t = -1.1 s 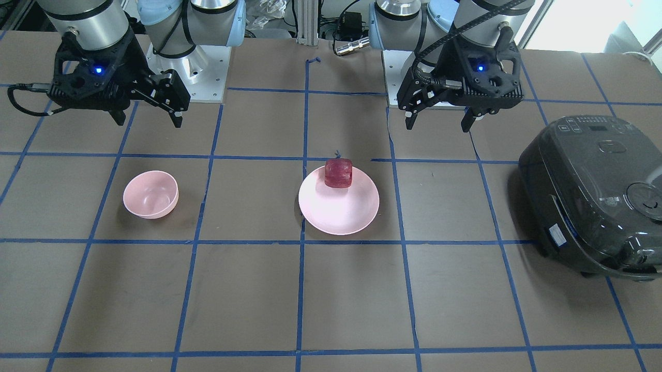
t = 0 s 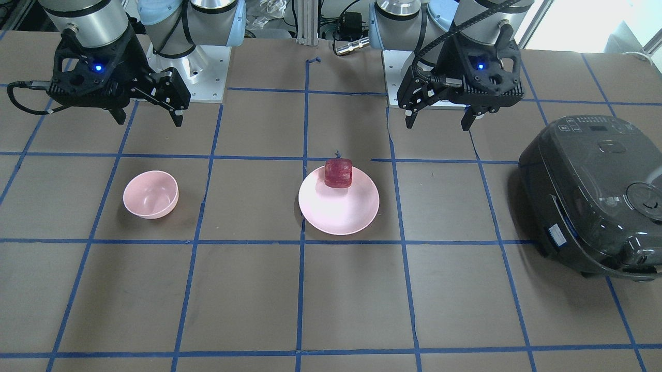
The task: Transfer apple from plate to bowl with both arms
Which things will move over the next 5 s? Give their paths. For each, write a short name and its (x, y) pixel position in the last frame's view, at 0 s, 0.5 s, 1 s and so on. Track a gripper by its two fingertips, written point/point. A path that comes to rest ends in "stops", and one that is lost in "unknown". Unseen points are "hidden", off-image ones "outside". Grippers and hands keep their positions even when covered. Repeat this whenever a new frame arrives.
red apple: (338, 173) (338, 173) (338, 173) (338, 173) (338, 173) (338, 173) (338, 173) (338, 173) (338, 173) (335, 177) (328, 187)
robot's left gripper: (462, 128)/(411, 127) (462, 128)/(411, 126) (457, 133)/(406, 132) (407, 131)/(358, 130) (369, 144)/(327, 146) (360, 165)/(322, 167) (358, 180)/(323, 182) (356, 185)/(323, 185) (350, 185)/(324, 185) (347, 193)/(318, 193) (344, 198)/(312, 199)
robot's right gripper: (178, 123)/(126, 121) (178, 123)/(126, 121) (177, 123)/(125, 121) (178, 123)/(126, 121) (177, 125)/(125, 123) (142, 149)/(91, 150) (110, 176)/(66, 179) (133, 192)/(95, 194) (143, 202)/(109, 204) (145, 201)/(123, 202) (137, 191)/(136, 191)

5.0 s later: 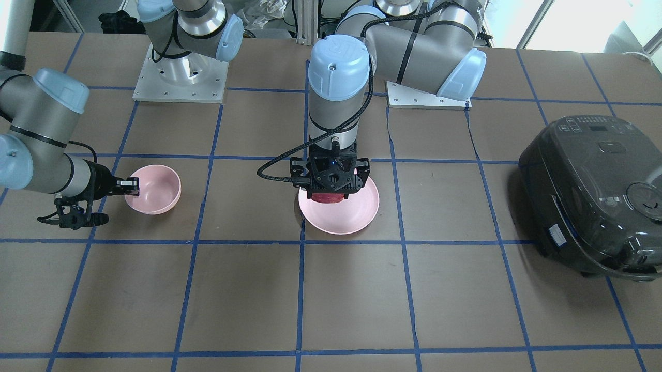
red apple: (328, 187) (328, 187) (328, 187) (319, 187) (301, 186) (275, 186) (262, 188) (260, 192) stops
small pink bowl: (153, 189) (193, 190) (233, 191) (254, 192) stops
robot's left gripper: (344, 199)/(312, 199) (344, 197)/(311, 198) (344, 197)/(311, 198) (343, 196)/(310, 199) (327, 196)/(295, 201) (292, 194)/(261, 200) (276, 196)/(247, 202) (277, 199)/(249, 205) (279, 197)/(243, 203) (289, 179)/(247, 182) (330, 134)/(283, 132)
robot's right gripper: (137, 192)/(136, 192) (168, 189)/(166, 189) (220, 195)/(218, 195) (239, 193)/(237, 194) (243, 196)/(224, 198) (194, 196)/(153, 196) (160, 177)/(114, 176) (153, 167)/(104, 166) (163, 151)/(112, 149) (179, 142)/(129, 137) (178, 136)/(127, 132)

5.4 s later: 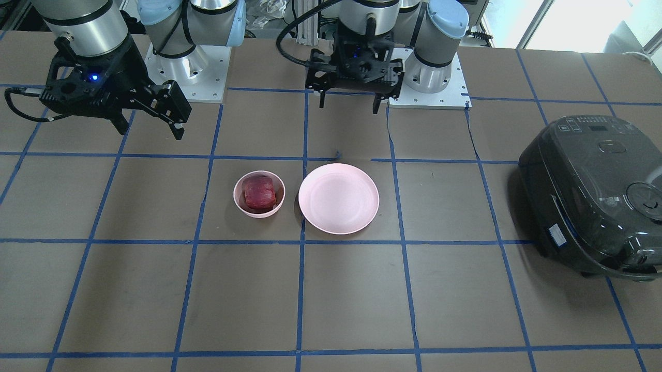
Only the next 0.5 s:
robot's left gripper: (379, 112)/(330, 107) (451, 119)/(400, 117)

